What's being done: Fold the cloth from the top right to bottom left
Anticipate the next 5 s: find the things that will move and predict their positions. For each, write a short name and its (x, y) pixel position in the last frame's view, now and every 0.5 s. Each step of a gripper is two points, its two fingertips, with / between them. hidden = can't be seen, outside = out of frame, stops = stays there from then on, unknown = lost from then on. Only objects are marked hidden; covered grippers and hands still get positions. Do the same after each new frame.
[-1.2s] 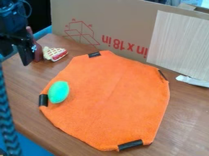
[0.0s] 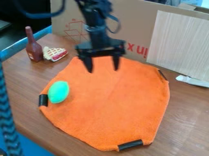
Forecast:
orange cloth: (108, 99) (108, 99) (108, 99) (108, 99) (108, 99) (109, 99) (107, 99) (100, 100) (90, 101) (80, 102) (69, 103)
black robot gripper: (90, 73)/(116, 70) (118, 73)/(143, 71) (145, 74)/(169, 72) (150, 79)/(174, 76) (157, 81)/(174, 79) (162, 81)/(172, 80) (153, 77)/(158, 76) (124, 65)/(130, 64) (94, 70)/(99, 68) (65, 74)/(69, 72) (35, 78)/(39, 76)

